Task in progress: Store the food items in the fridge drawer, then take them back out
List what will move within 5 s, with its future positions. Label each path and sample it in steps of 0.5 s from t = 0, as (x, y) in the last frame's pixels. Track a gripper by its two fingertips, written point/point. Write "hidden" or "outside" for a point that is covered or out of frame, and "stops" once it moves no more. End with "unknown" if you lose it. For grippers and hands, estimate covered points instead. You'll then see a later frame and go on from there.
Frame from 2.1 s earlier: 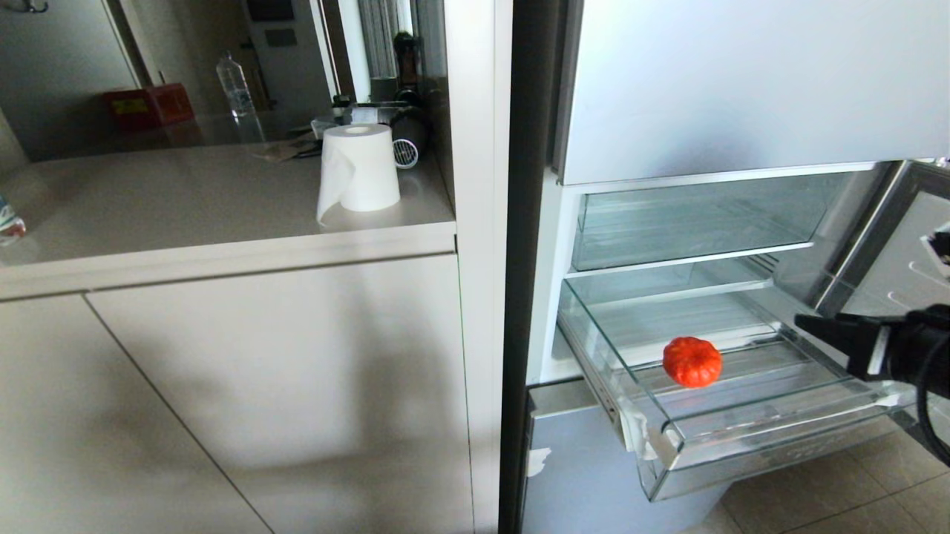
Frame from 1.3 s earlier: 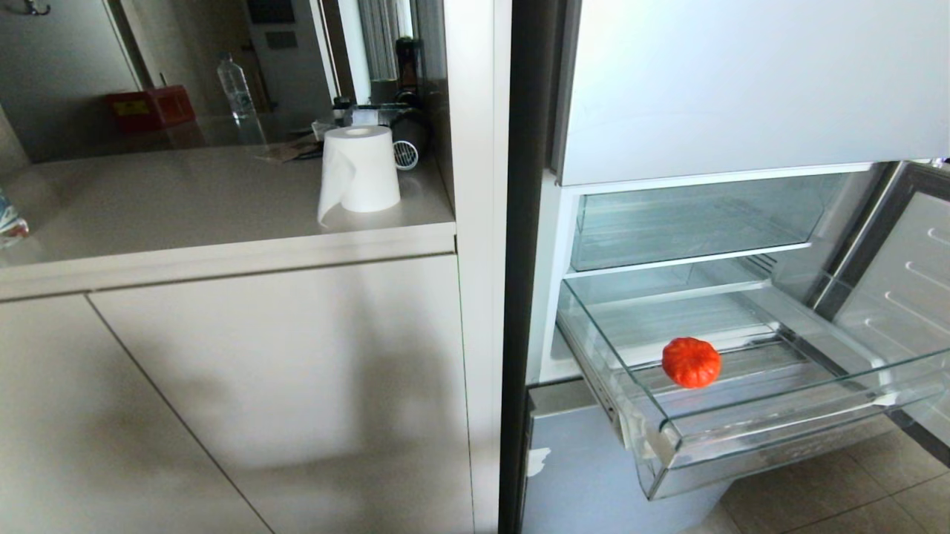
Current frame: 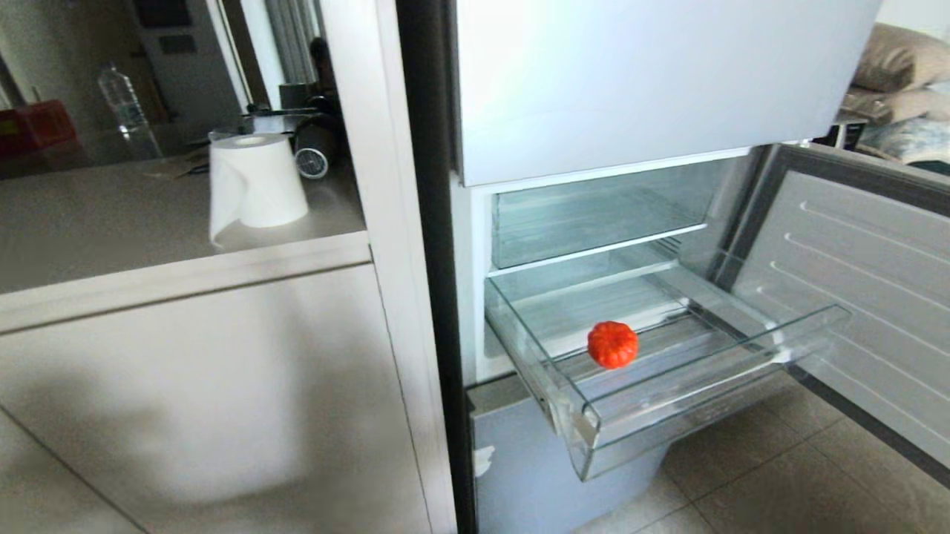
small orange pumpkin: (613, 344) (501, 335) (460, 338) stops
clear plastic fridge drawer: (649, 356) (521, 344) (477, 346) stops
silver fridge door: (857, 294) (778, 281) (736, 273) stops

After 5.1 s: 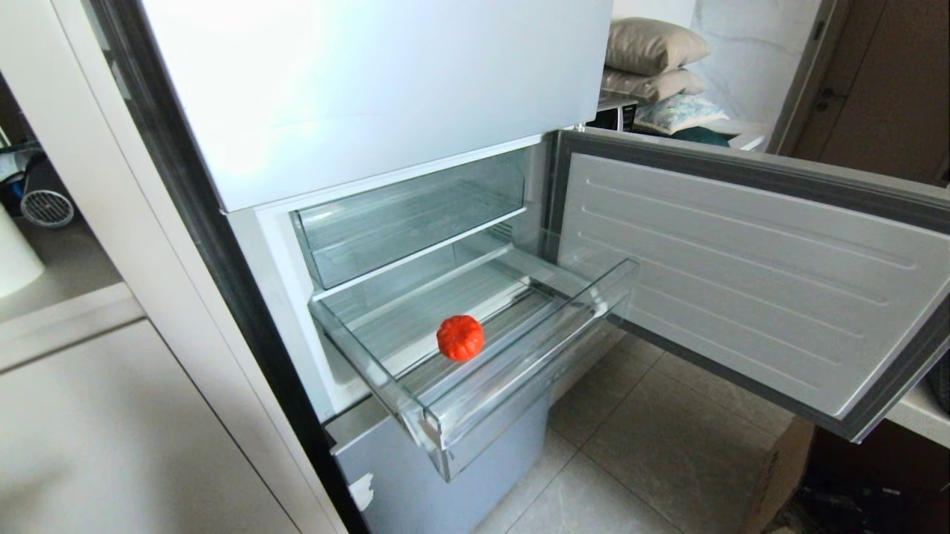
red pomegranate: hidden hidden (901, 431) (891, 451) (891, 454) (892, 456) (893, 424) (895, 363) (859, 317) (794, 305) (762, 315)
small orange pumpkin: (460, 338) (460, 338) (460, 338) (460, 338) (493, 338) (528, 337) (582, 343) (650, 356) (692, 363) stops
clear plastic fridge drawer: (477, 346) (477, 346) (477, 346) (477, 346) (513, 346) (552, 347) (612, 354) (691, 367) (738, 375) stops
silver fridge door: (736, 273) (736, 273) (736, 273) (736, 273) (767, 279) (800, 285) (837, 291) (878, 297) (902, 301) stops
right gripper: outside outside (842, 424)/(895, 400) (830, 445)/(887, 420) (831, 448)/(887, 423) (832, 450)/(887, 425) (835, 418)/(887, 396) (840, 355)/(887, 340) (813, 309)/(853, 300) (758, 300)/(793, 293) (730, 311)/(764, 302)

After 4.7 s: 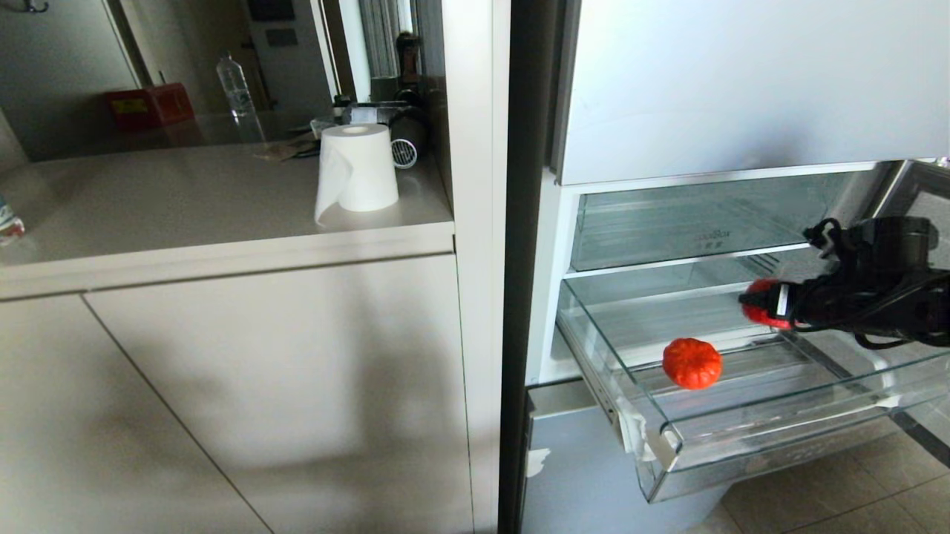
red pomegranate: (772, 304) (754, 324) (750, 337) (750, 337) (750, 337) (750, 337) (750, 337) (750, 337) (750, 337) (714, 307) (686, 285)
small orange pumpkin: (692, 363) (692, 363) (692, 363) (692, 363) (692, 363) (692, 363) (692, 363) (692, 363) (692, 363) (658, 329) (633, 303)
clear plastic fridge drawer: (738, 375) (738, 375) (738, 375) (738, 375) (738, 375) (738, 375) (738, 375) (738, 375) (738, 375) (708, 341) (688, 316)
right gripper: (739, 300)/(773, 292) (722, 319)/(757, 310) (715, 317)/(762, 307) (719, 310)/(765, 301) (726, 302)/(772, 295) (747, 305)/(791, 297) (825, 327)/(867, 318) outside (859, 426)/(868, 423) (788, 371)/(796, 368) (730, 329)/(737, 326)

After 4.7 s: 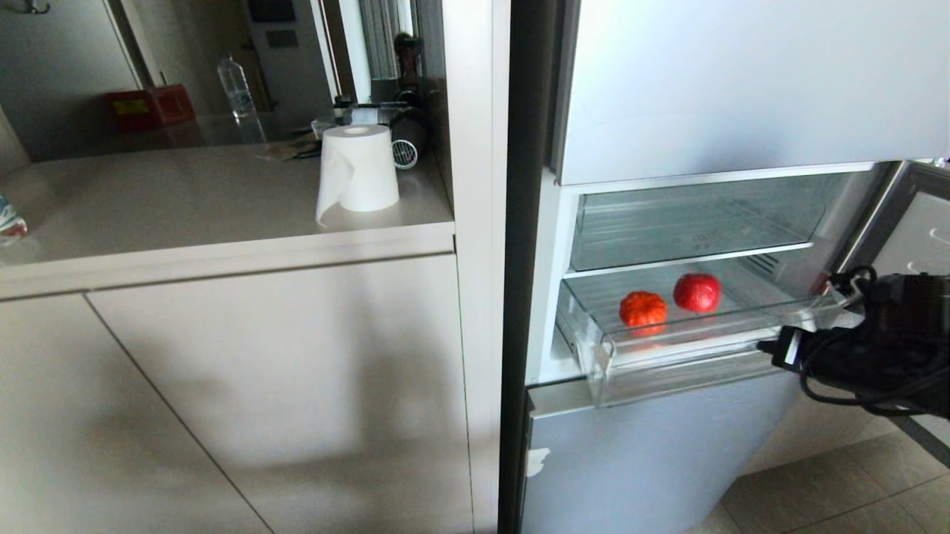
red pomegranate: (698, 294) (681, 281) (663, 268) (659, 267) (659, 267) (659, 267) (659, 267) (659, 267) (624, 262) (522, 255) (407, 259)
small orange pumpkin: (643, 313) (628, 298) (613, 283) (610, 280) (610, 280) (610, 280) (610, 280) (610, 280) (577, 277) (479, 275) (363, 286)
clear plastic fridge drawer: (695, 325) (685, 311) (675, 298) (671, 295) (671, 295) (671, 295) (671, 295) (671, 295) (633, 290) (523, 285) (400, 292)
silver fridge door: (902, 301) (902, 301) (902, 301) (902, 301) (902, 301) (902, 301) (902, 301) (902, 301) (878, 297) (816, 288) (723, 267)
right gripper: (756, 346)/(763, 343) (717, 321)/(724, 318) (678, 297)/(686, 294) (672, 297)/(679, 294) (725, 333)/(733, 329) (830, 369)/(839, 365) outside outside outside outside outside

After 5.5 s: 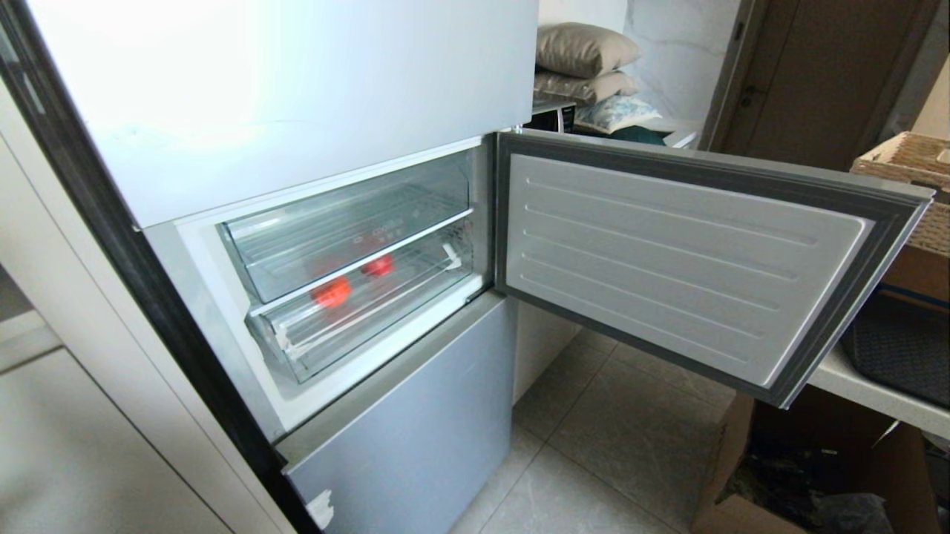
silver fridge door: (687, 260) (687, 260) (687, 260) (687, 260) (687, 260) (687, 260) (687, 260) (687, 260) (690, 261) (688, 277) (637, 317)
right gripper: outside outside outside outside (904, 261)/(911, 258) (882, 276)/(889, 271) outside (923, 237)/(931, 234) (899, 252)/(906, 248) (881, 259)/(889, 255) (765, 276)/(773, 272)

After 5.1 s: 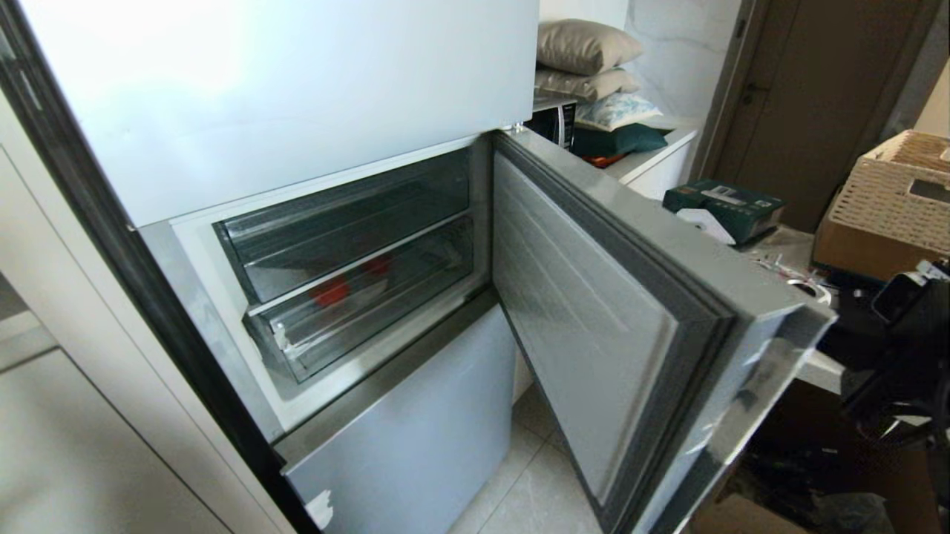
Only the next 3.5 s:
silver fridge door: (620, 329) (524, 316) (428, 302) (350, 291) stops
right gripper: (727, 282)/(735, 277) (614, 270)/(621, 266) (500, 259)/(507, 254) (428, 260)/(434, 255) (519, 315)/(526, 308) outside outside outside

